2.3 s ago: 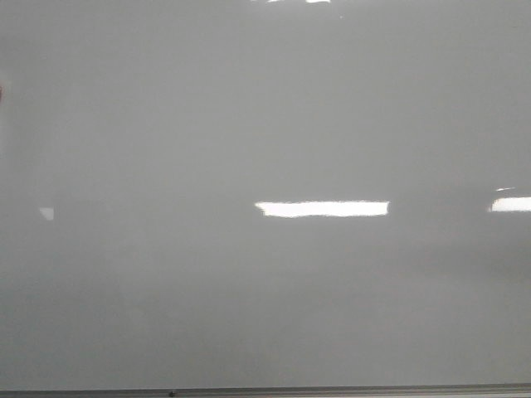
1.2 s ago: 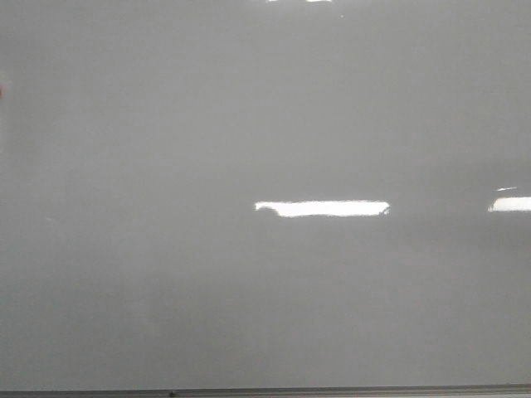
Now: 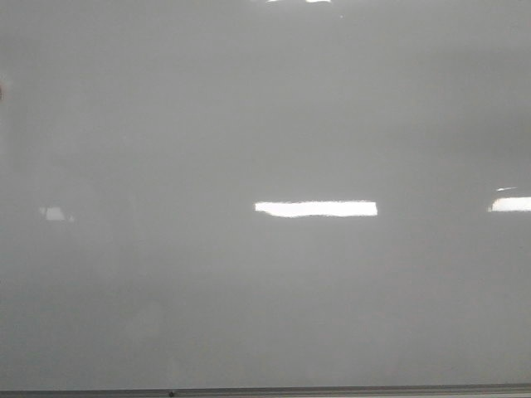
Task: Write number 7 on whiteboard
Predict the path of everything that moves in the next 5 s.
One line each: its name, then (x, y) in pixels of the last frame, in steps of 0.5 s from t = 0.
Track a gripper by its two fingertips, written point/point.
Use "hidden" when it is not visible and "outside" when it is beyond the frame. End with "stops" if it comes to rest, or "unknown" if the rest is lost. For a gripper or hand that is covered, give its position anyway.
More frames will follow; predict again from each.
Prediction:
left gripper: outside outside outside outside (3, 118)/(0, 68) (2, 76)/(0, 37) outside outside outside (216, 129)/(222, 87) (216, 128)/(222, 87)
right gripper: outside outside outside outside outside outside outside outside outside (512, 27)/(463, 10) (348, 41)/(322, 12)

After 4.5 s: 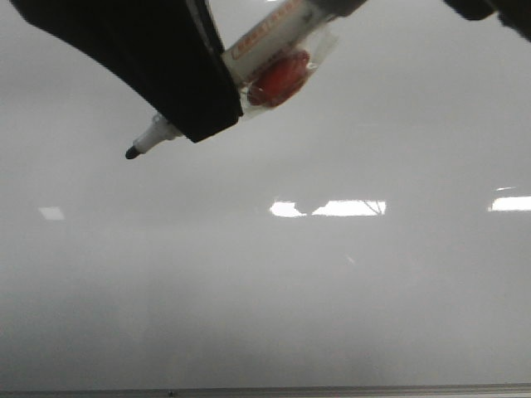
white marker with red magnet: (251, 63) (251, 63) (251, 62) (405, 5) (393, 16) (395, 25) (421, 31) (419, 45) (396, 65) (359, 44) (333, 36)
left gripper: (216, 129)/(222, 87) (216, 129)/(222, 87) (217, 126)/(223, 85) outside outside outside outside outside (173, 27)/(162, 12) (278, 108)/(257, 60) (297, 112)/(280, 68)
right gripper: (516, 27)/(466, 10) (349, 41)/(322, 12) (345, 33)/(322, 10) outside outside (429, 20)/(421, 7) (452, 27)/(444, 11) (470, 35)/(452, 14) (485, 45)/(449, 15) (490, 27)/(451, 4) (497, 22)/(458, 0)

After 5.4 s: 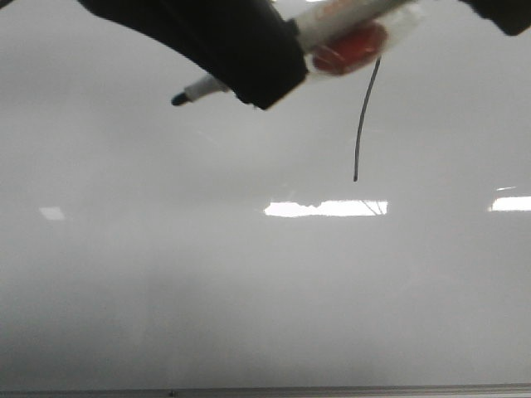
left gripper: (284, 91)/(274, 62) outside outside (2, 88)/(0, 58) outside outside outside outside outside outside outside

